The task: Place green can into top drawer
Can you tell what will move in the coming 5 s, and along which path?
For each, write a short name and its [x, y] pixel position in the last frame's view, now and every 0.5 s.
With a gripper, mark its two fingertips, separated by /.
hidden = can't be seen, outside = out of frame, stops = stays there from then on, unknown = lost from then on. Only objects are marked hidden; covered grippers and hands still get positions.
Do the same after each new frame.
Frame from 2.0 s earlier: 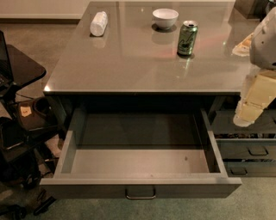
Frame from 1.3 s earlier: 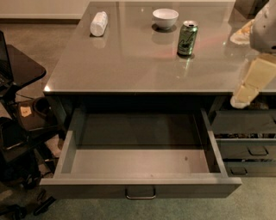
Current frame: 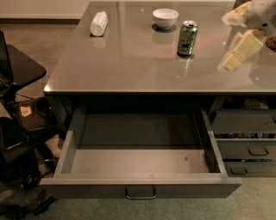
green soda can: [187, 38] [187, 38] [187, 38] [187, 38] [187, 38] [187, 38] [187, 38] [184, 38] [182, 38] [178, 39] [187, 39]
robot gripper with yellow fingers: [220, 70]/[223, 19] [189, 52]/[198, 12] [182, 47]/[193, 11] [183, 48]/[198, 14] [185, 47]/[205, 15] [183, 47]/[204, 18] [176, 51]/[192, 26] [171, 49]/[187, 25] [169, 46]/[181, 27] [171, 43]/[177, 32] [182, 42]/[185, 33]

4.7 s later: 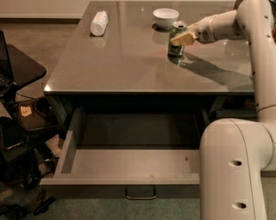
green soda can: [177, 39] [192, 39] [208, 39] [220, 38] [222, 40] [220, 47] [216, 58] [211, 66] [193, 81] [177, 96] [168, 107]
robot gripper with yellow fingers: [172, 42]/[176, 33] [187, 42]/[190, 33] [202, 43]/[204, 33] [214, 42]/[216, 31] [216, 44]/[218, 33] [214, 51]/[216, 39] [210, 62]/[212, 50] [205, 69]/[206, 57] [188, 85]/[189, 70] [171, 101]/[172, 86] [162, 112]/[164, 97]

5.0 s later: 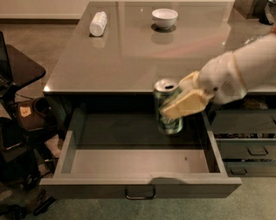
green soda can: [168, 107] [161, 121] [154, 130] [148, 135] [147, 127] [142, 126] [139, 129] [136, 138] [133, 147] [130, 153] [129, 155]
robot gripper with yellow fingers: [162, 112]/[164, 97] [154, 128]/[156, 112] [147, 137]/[150, 122] [140, 140]/[145, 126] [138, 131]/[146, 118] [133, 130]/[141, 117] [130, 133]/[138, 121] [128, 143]/[135, 130] [125, 153]/[131, 140] [123, 160]/[128, 147] [122, 162]/[127, 149]

